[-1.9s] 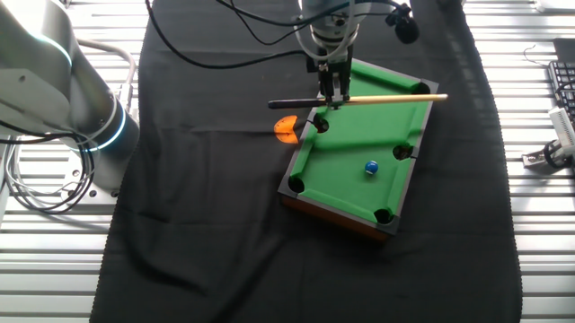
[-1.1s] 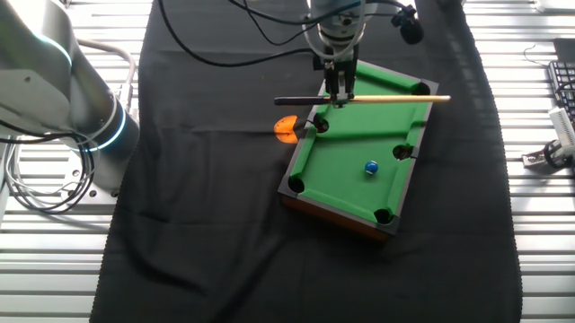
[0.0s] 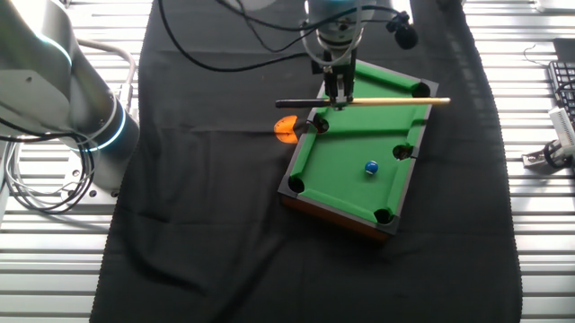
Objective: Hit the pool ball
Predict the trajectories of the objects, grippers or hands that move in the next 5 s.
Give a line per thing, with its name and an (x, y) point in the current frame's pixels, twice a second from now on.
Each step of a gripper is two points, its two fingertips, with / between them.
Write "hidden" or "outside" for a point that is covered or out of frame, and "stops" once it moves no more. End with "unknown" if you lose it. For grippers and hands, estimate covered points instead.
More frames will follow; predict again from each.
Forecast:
wooden pool cue with black handle: (363, 102) (364, 103) (366, 106) (370, 108) stops
gripper: (337, 101)/(338, 107) (338, 102)/(339, 108) (341, 105)/(341, 111) (345, 109)/(346, 114) stops

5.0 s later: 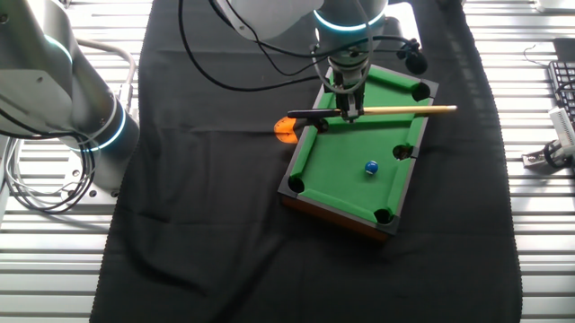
gripper: (347, 110)/(348, 118) (348, 110)/(349, 118) (350, 109)/(352, 118) (355, 106)/(358, 122) (360, 106)/(364, 122) (367, 104)/(371, 120) (372, 105)/(375, 121) (374, 105)/(377, 121) (374, 106)/(377, 119) stops

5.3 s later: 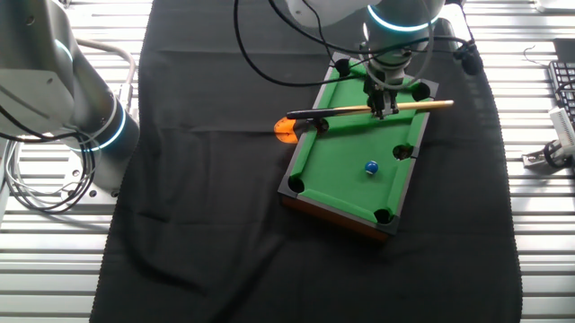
wooden pool cue with black handle: (370, 109) (363, 111) (355, 113) (349, 114) (339, 121) (329, 125) (319, 129) (313, 134) (305, 139) stops
gripper: (374, 110)/(376, 115) (367, 109)/(368, 114) (363, 108)/(364, 113) (354, 113)/(356, 118) (343, 120)/(345, 125) (336, 124)/(338, 129) (329, 128)/(331, 134) (320, 132)/(322, 137) (311, 137)/(313, 143) stops

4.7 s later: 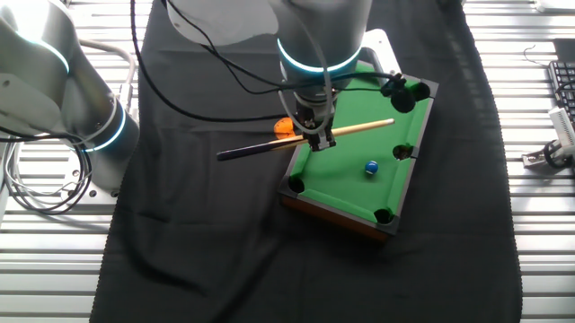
wooden pool cue with black handle: (305, 139) (305, 139) (305, 139) (305, 139) (305, 140) (305, 144) (305, 152) (305, 158) (307, 162) (310, 165) (311, 167)
gripper: (311, 137)/(313, 143) (311, 137)/(313, 143) (311, 137)/(314, 143) (311, 138)/(314, 143) (311, 138)/(313, 143) (312, 143)/(315, 148) (308, 150)/(311, 156) (311, 157)/(314, 163) (313, 162)/(316, 167) (316, 164)/(319, 170) (319, 164)/(321, 169)

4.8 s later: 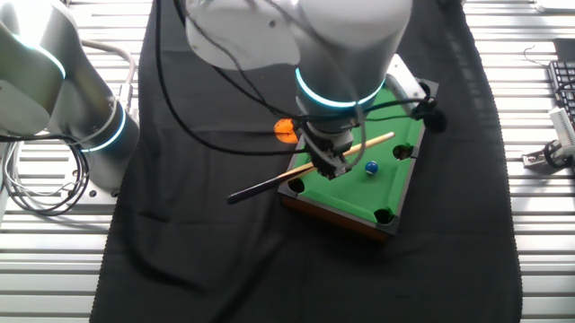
wooden pool cue with black handle: (311, 167) (311, 167) (312, 167) (311, 167) (311, 167) (313, 166) (314, 166) (314, 166) (314, 166) (314, 170) (316, 179)

